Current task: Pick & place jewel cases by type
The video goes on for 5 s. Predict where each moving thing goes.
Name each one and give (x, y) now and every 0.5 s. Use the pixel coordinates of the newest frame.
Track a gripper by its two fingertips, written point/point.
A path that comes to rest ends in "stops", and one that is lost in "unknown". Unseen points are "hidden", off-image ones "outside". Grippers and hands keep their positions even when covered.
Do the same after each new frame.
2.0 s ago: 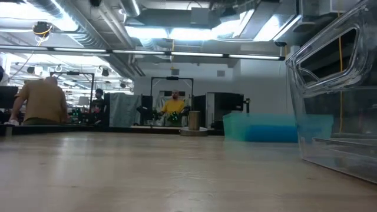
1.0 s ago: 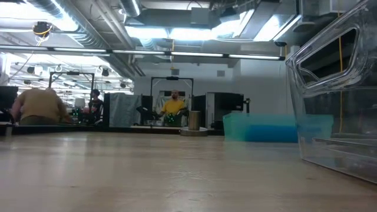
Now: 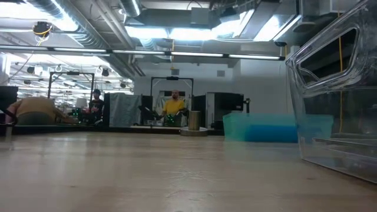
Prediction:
clear jewel case: hidden hidden hidden hidden hidden hidden hidden hidden hidden (355, 77) (356, 92)

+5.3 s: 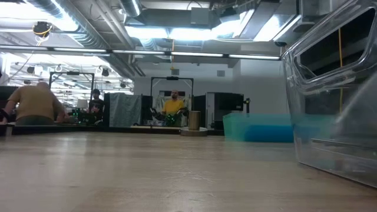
clear jewel case: (356, 102) (350, 130) (348, 136) stops
robot's left gripper: outside outside outside outside outside (156, 21)/(156, 21) (112, 26)/(112, 26) (102, 45)/(102, 45) (97, 74)/(97, 74) stops
robot's right gripper: outside outside outside outside (250, 7)/(250, 7) (257, 47)/(257, 47) (258, 35)/(258, 35) (257, 28)/(257, 29) (258, 27)/(258, 27) (268, 36)/(268, 36) (288, 7)/(288, 7)

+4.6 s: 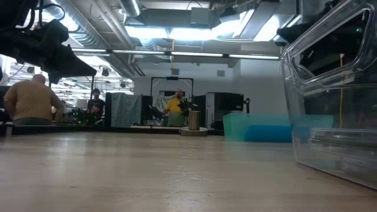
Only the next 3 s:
robot's right gripper: (273, 32)/(273, 32) (295, 14)/(295, 14) (325, 39)/(324, 40) (317, 45)/(316, 46) stops

